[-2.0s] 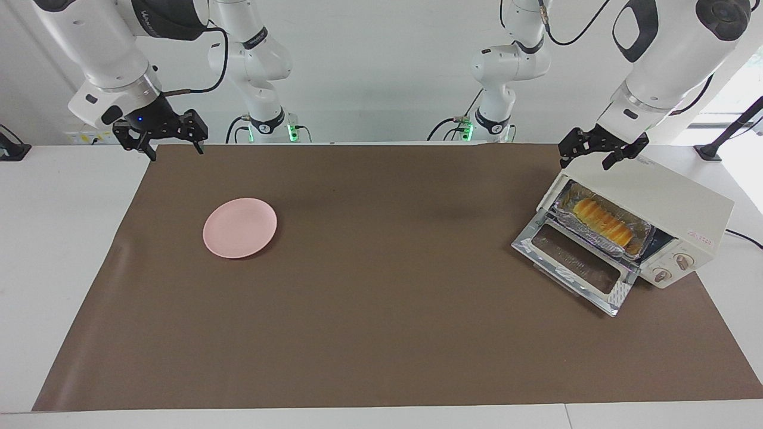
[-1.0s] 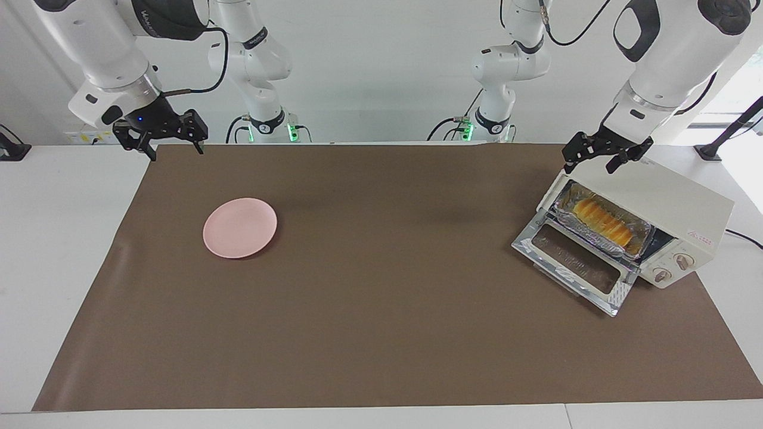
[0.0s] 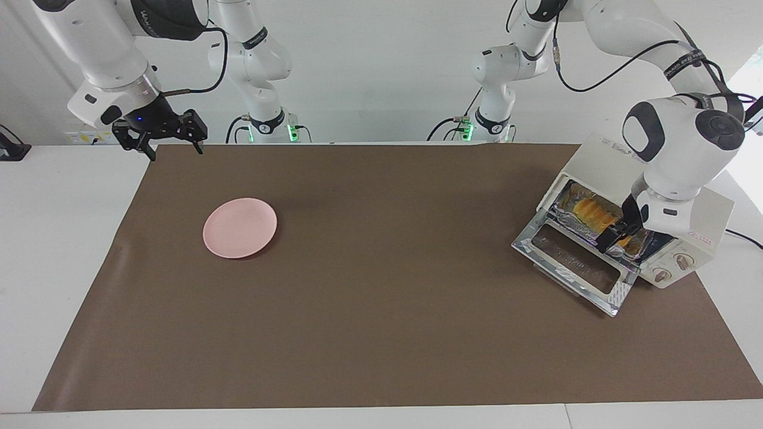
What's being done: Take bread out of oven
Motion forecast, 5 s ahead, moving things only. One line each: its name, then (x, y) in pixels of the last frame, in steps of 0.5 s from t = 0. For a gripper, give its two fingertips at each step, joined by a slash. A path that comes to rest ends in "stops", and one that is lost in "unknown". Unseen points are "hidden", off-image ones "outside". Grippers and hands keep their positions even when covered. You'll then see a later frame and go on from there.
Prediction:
foil tray: (601, 222) (601, 222) (600, 230) (597, 233) (581, 240) (492, 246) (440, 241) (428, 241) stops
yellow ridged bread: (602, 222) (602, 222) (601, 231) (598, 235) (581, 243) (488, 249) (435, 245) (425, 246) stops
robot's left gripper: (605, 250)/(632, 233) (591, 257)/(613, 235) (567, 252)/(586, 233) (574, 243)/(580, 237) (566, 245)/(566, 245) (453, 239)/(453, 239) (406, 234)/(406, 234) (397, 236)/(407, 235) (479, 222)/(513, 210) (575, 175)/(611, 166) (574, 156)/(610, 149)
robot's right gripper: (155, 157)/(199, 151) (155, 157)/(199, 151) (155, 157)/(199, 151) (155, 157)/(199, 151) (155, 157)/(199, 151) (155, 157)/(199, 151) (155, 157)/(199, 151) (157, 157)/(201, 151) (162, 158)/(206, 151) (245, 183)/(286, 179) (351, 215)/(386, 217)

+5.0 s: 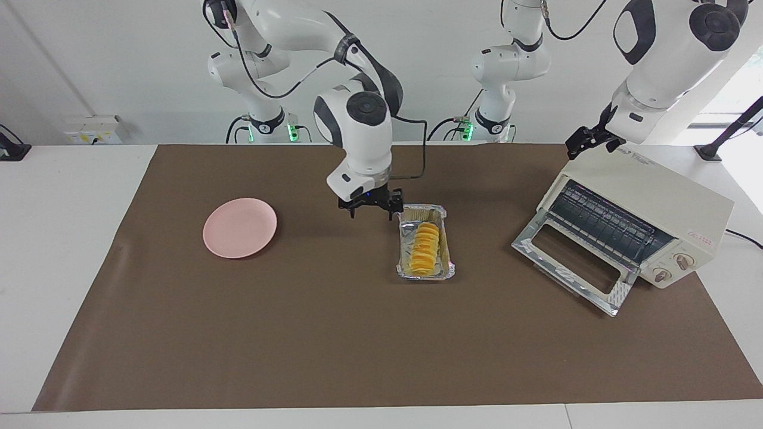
foil tray: (424, 242) (424, 242) (424, 242) (421, 243) (403, 249) (332, 271) (268, 295) (251, 306) stops
yellow ridged bread: (423, 248) (423, 248) (423, 248) (421, 248) (402, 254) (334, 277) (272, 302) (256, 312) stops
robot's right gripper: (354, 216)/(389, 218) (377, 244)/(410, 248) (380, 248)/(409, 251) (390, 251)/(399, 252) (384, 253)/(384, 253) (306, 280)/(307, 280) (230, 309)/(231, 309) (219, 319)/(220, 319) (216, 320)/(228, 319) (210, 305)/(250, 298) (224, 313)/(262, 306)

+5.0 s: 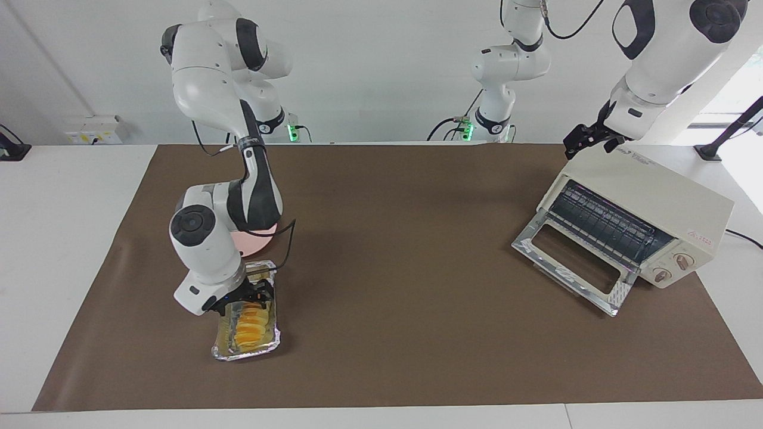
yellow ridged bread: (253, 317) (255, 318) (248, 322) (239, 313) (234, 275) (240, 241) (243, 233) stops
robot's right gripper: (226, 313)/(264, 306) (238, 314)/(275, 308) (244, 315)/(258, 313) (239, 306)/(248, 305) (234, 264)/(243, 263) (244, 228)/(252, 227) (245, 228)/(252, 228) (245, 228)/(255, 227) (231, 225)/(263, 221) (202, 211)/(241, 204) (170, 160)/(214, 152)

